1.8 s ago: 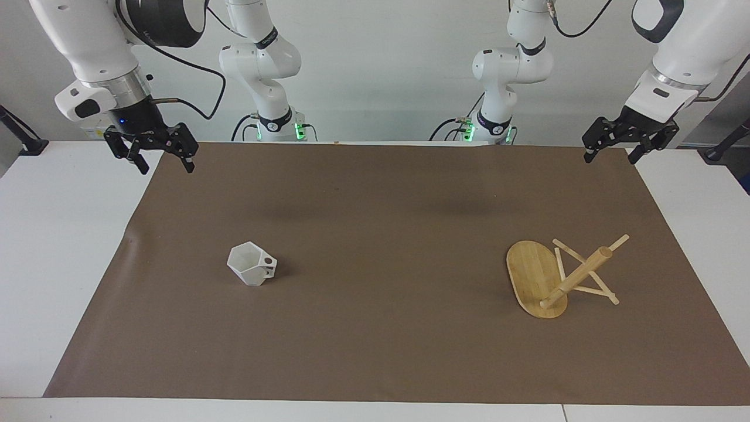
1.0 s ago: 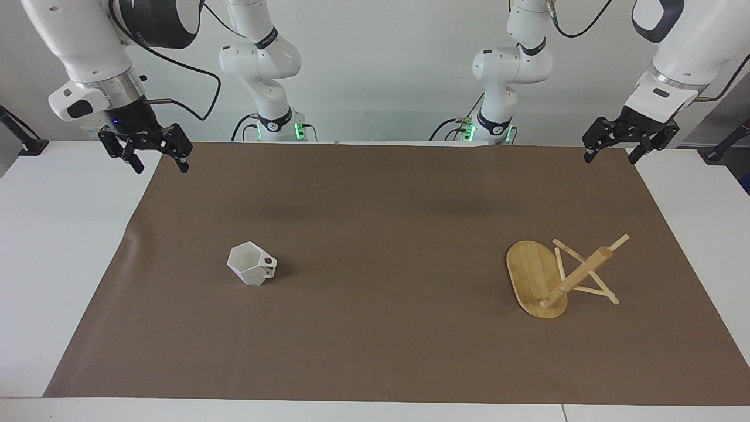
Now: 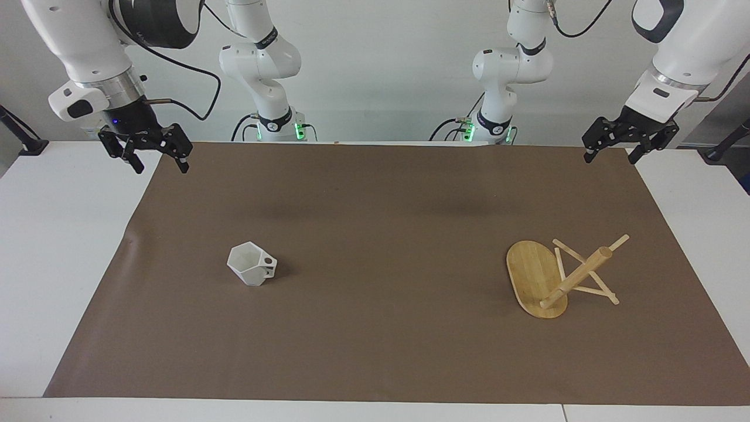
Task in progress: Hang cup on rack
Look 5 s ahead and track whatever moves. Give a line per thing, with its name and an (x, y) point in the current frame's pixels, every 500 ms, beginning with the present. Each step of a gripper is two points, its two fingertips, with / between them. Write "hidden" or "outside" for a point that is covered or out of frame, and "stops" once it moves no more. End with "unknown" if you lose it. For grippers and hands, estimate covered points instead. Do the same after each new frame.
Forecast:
robot's left gripper: (590, 159)/(632, 160) (590, 159)/(632, 159) (591, 158)/(632, 158) (585, 157)/(627, 158) (580, 156)/(621, 157) stops
robot's right gripper: (142, 171)/(184, 170) (142, 171)/(184, 170) (145, 171)/(187, 171) (145, 172)/(187, 171) (146, 172)/(188, 171) (147, 172)/(189, 171) (147, 172)/(190, 171) (139, 173)/(183, 174) (152, 188)/(195, 189) (161, 209)/(203, 210) (170, 236)/(211, 237)

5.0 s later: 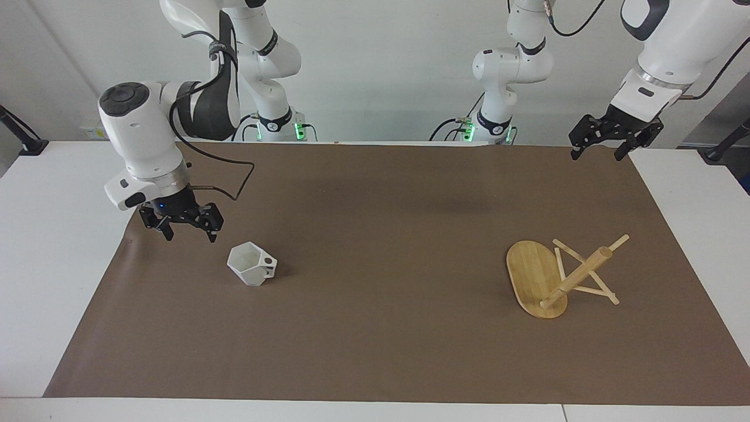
white hexagonal cup: (251, 264) (251, 264) (251, 264) (251, 264) (251, 264) (251, 264) (251, 264) (251, 264) (250, 265) (253, 265) (275, 252)
robot's right gripper: (172, 238)/(212, 240) (198, 260)/(235, 262) (207, 271)/(243, 273) (207, 271)/(243, 272) (203, 267)/(239, 269) (201, 266)/(238, 267) (203, 265)/(239, 267) (214, 267)/(238, 268) (227, 268)/(229, 269) (231, 268)/(232, 268) (252, 255)/(254, 255)

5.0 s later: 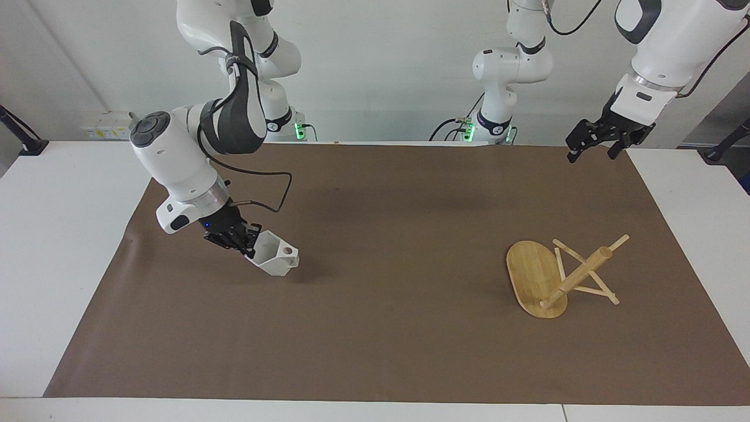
white hexagonal cup: (272, 253) (328, 234) (364, 224) (408, 210) (437, 209) (454, 204) (465, 199) (469, 198) (469, 198) (468, 197) (475, 201)
robot's left gripper: (573, 159)/(611, 155) (559, 160)/(591, 155) (532, 177)/(550, 161) (518, 215)/(515, 184) (508, 222)/(499, 186) (489, 224)/(481, 188) (490, 226)/(481, 191) (485, 228)/(475, 193) (481, 226)/(473, 197) (480, 224)/(474, 198) (487, 225)/(479, 199)
robot's right gripper: (250, 256)/(252, 256) (304, 240)/(306, 240) (340, 230)/(342, 230) (383, 218)/(384, 217) (413, 216)/(414, 215) (433, 211)/(434, 210) (439, 208)/(440, 207) (443, 206)/(444, 205) (442, 207)/(444, 206) (442, 207)/(444, 206) (429, 212)/(453, 196)

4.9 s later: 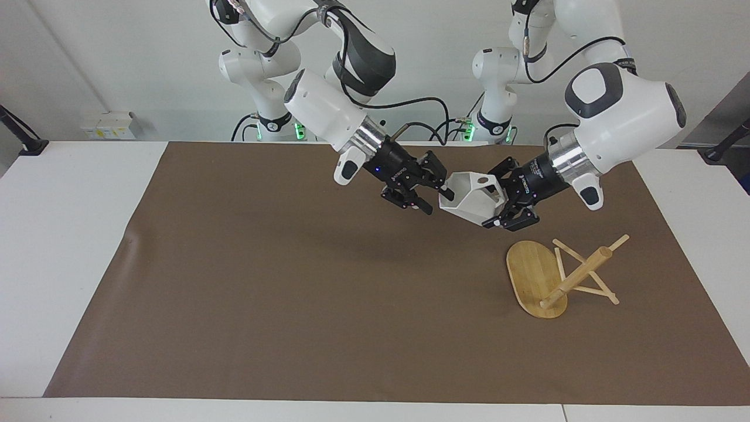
white hexagonal cup: (472, 197) (484, 215) (495, 233) (507, 242) (522, 248) (531, 253) (538, 256) (547, 258) (552, 259) stops
robot's left gripper: (486, 225)/(478, 199) (501, 238)/(488, 211) (515, 248)/(496, 225) (526, 250)/(505, 229) (538, 253)/(514, 235) (546, 255)/(521, 239) (548, 256)/(523, 242) (554, 256)/(529, 244) stops
robot's right gripper: (433, 211)/(452, 199) (421, 214)/(452, 194) (382, 236)/(418, 216) (304, 260)/(344, 241) (219, 246)/(259, 226) (179, 231)/(222, 215) (144, 213)/(188, 208) (142, 195)/(186, 197) (139, 180)/(184, 182) (142, 167)/(185, 169) (139, 166)/(181, 168)

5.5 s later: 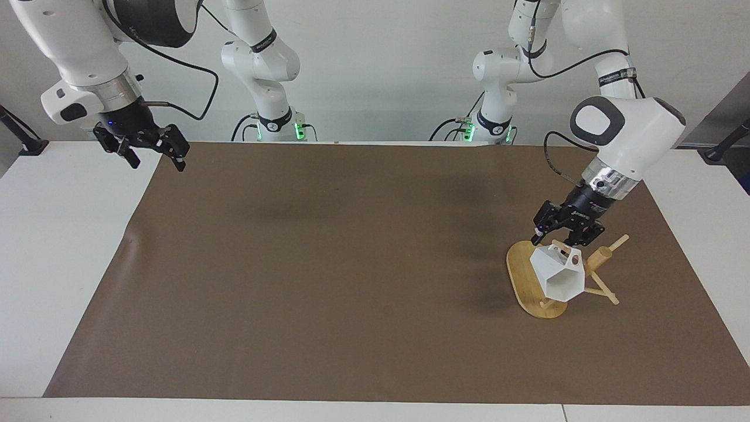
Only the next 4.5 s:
robot's left gripper: (561, 253)/(537, 244) (578, 247)/(545, 235) (585, 224)/(550, 208) (582, 213)/(550, 189) (580, 210)/(562, 182) (574, 205)/(579, 181) (567, 188)/(595, 177) (580, 156)/(621, 156) stops

